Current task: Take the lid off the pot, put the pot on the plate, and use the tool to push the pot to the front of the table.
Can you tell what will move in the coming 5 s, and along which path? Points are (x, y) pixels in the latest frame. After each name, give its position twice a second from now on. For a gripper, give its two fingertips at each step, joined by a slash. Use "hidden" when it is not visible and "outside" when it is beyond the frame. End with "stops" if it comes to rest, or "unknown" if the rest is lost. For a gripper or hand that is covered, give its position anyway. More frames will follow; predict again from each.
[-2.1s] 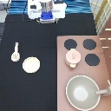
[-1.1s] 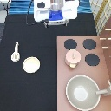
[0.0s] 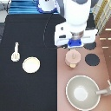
pink pot lid: (73, 57) (73, 57) (73, 57) (73, 57) (72, 56) (74, 52) (73, 44) (69, 42) (70, 41) (72, 44) (72, 44)
gripper: (66, 48)/(80, 47) (66, 55)/(79, 54) (66, 56)/(78, 55) (66, 56)/(77, 55) (70, 56)/(73, 56) (73, 50)/(75, 50) (72, 41)/(73, 41) (68, 40)/(69, 40) (70, 40)/(71, 40) (71, 43)/(72, 43) (73, 39)/(77, 38)

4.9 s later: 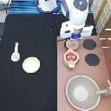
pink pot with red food: (71, 58) (71, 58) (71, 58) (71, 58) (71, 58) (71, 58) (70, 58) (70, 58) (71, 59) (65, 58) (52, 59)
gripper: (73, 40)/(76, 39) (70, 37)/(81, 36) (65, 40)/(78, 40) (63, 45)/(75, 45) (62, 53)/(75, 53) (60, 59)/(72, 59) (59, 59)/(71, 60) (62, 59)/(68, 60) (64, 59)/(66, 60) (57, 57)/(59, 57) (44, 57)/(46, 57)

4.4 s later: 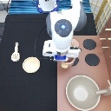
pink pot with red food: (67, 58) (54, 58) (41, 59) (31, 60) (30, 63) (31, 64) stops
gripper: (59, 58)/(61, 58) (47, 57)/(49, 57) (33, 57)/(35, 58) (21, 57)/(24, 57) (23, 61)/(25, 61) (23, 62)/(25, 62) (23, 63)/(25, 63) (21, 63)/(26, 63) (10, 59)/(22, 59) (3, 55)/(16, 56) (7, 51)/(19, 52)

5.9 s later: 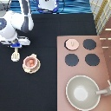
pink pot with red food: (31, 63) (31, 63) (31, 63) (31, 63) (31, 63) (31, 63) (31, 63) (31, 66) (32, 73) (32, 78) (32, 84)
cream round plate: (32, 65) (32, 65) (32, 65) (32, 65) (32, 65) (32, 65) (32, 65) (32, 68) (33, 75) (34, 80) (33, 85)
cream slotted spatula: (16, 52) (16, 52) (16, 52) (14, 52) (16, 46) (22, 45) (28, 45) (29, 51) (30, 58) (33, 62) (35, 67)
gripper: (14, 45)/(24, 46) (12, 44)/(21, 44) (16, 45)/(19, 45) (15, 45)/(17, 45) (16, 38)/(19, 38) (24, 35)/(26, 35) (29, 35)/(32, 35) (28, 43)/(30, 43) (28, 50)/(31, 50) (33, 52)/(35, 52) (34, 58)/(37, 58)

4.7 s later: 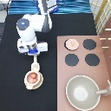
pink pot with red food: (33, 79) (32, 87) (31, 95) (30, 101) (30, 106) (29, 107) stops
cream round plate: (34, 81) (33, 88) (32, 95) (31, 102) (31, 106) (31, 108) stops
cream slotted spatula: (35, 63) (35, 70) (34, 76) (33, 81) (33, 86) (32, 85) (30, 79) (28, 73) (27, 66) (32, 64) (35, 63)
gripper: (34, 54)/(37, 54) (34, 61)/(36, 61) (33, 67)/(36, 66) (33, 72)/(35, 72) (32, 77)/(35, 77) (31, 73)/(34, 73) (28, 66)/(31, 66) (26, 59)/(29, 59) (25, 52)/(28, 52) (29, 51)/(32, 51) (33, 52)/(36, 51)

